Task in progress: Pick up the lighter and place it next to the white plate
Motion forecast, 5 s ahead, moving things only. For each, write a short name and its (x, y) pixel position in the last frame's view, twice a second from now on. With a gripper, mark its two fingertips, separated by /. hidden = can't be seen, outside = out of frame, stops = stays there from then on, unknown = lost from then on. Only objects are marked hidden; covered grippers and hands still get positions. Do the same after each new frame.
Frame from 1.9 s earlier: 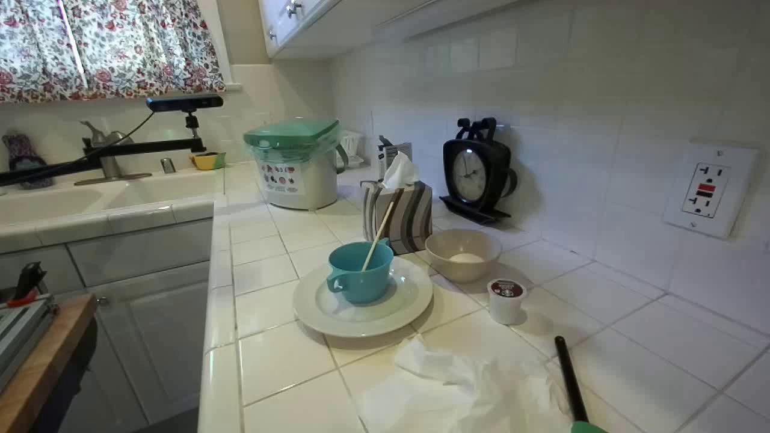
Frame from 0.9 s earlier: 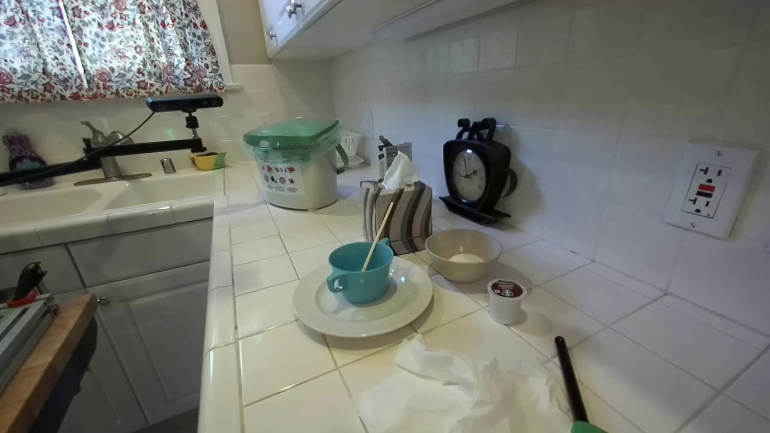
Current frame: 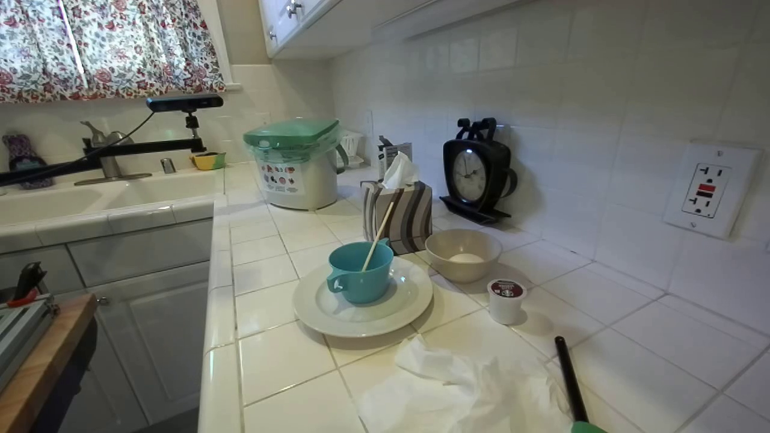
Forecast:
gripper: outside (166, 71)/(146, 90) (305, 143)/(264, 156) (411, 175)/(350, 192) (485, 252)/(405, 254) (587, 342)/(472, 328) (633, 402)/(499, 373) (606, 412)/(485, 380) (604, 413)/(497, 378) outside/(525, 409) outside/(539, 410)

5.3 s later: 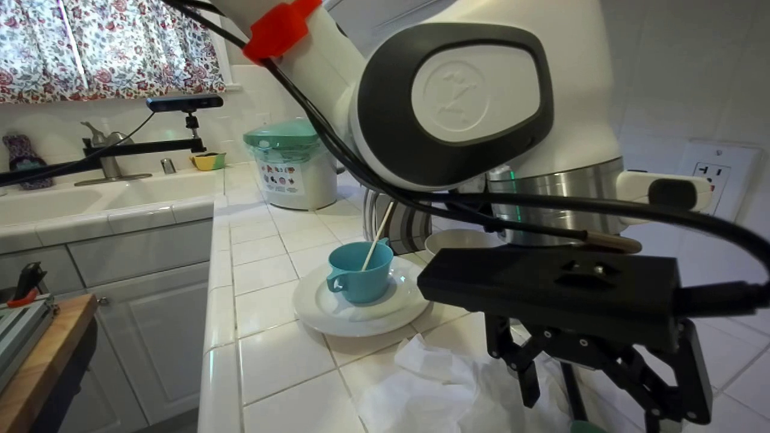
green utility lighter: (584, 421) (584, 421) (584, 421) (592, 422) (598, 423) (620, 420) (599, 408) (523, 388) (455, 380) (433, 378) (428, 378)
gripper: outside/(536, 405) outside/(538, 406) outside/(552, 415) outside/(575, 429) outside/(585, 432) outside/(613, 423) outside/(587, 406) (582, 395)/(533, 363) (528, 373)/(496, 340) (518, 373)/(488, 339) (502, 380)/(479, 346)

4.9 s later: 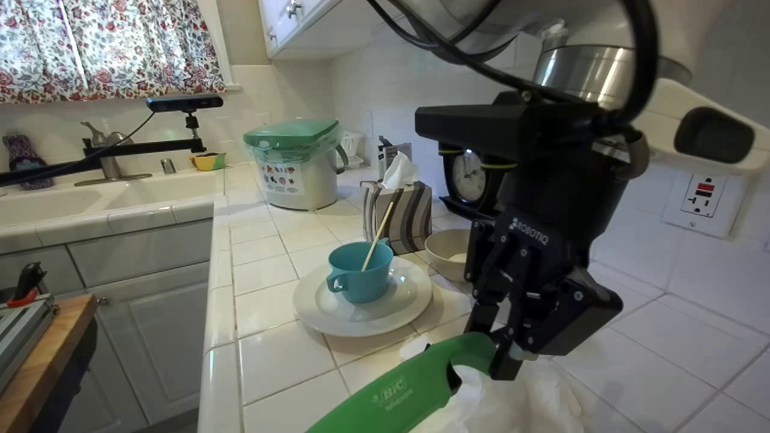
green utility lighter: (428, 379) (426, 376) (424, 372) (423, 361) (410, 348) (403, 340) (404, 342) (409, 346) (417, 348) stops
gripper: (501, 379)/(476, 346) (505, 378)/(484, 347) (488, 371)/(473, 344) (484, 361)/(473, 336) (462, 350)/(455, 327) (449, 345)/(444, 323) (448, 346)/(444, 324) (455, 353)/(451, 331) (463, 355)/(457, 332) (478, 364)/(460, 316) (470, 386)/(437, 327)

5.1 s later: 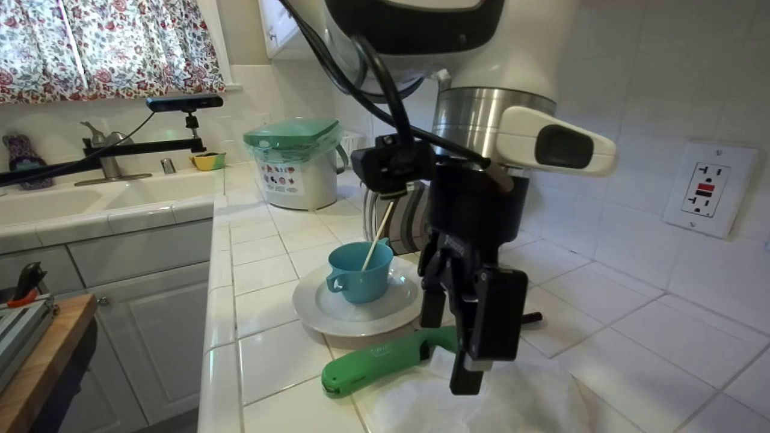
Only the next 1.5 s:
gripper: (466, 391)/(431, 331) (434, 387)/(389, 326) (403, 274)/(346, 241) (342, 147)/(295, 147)

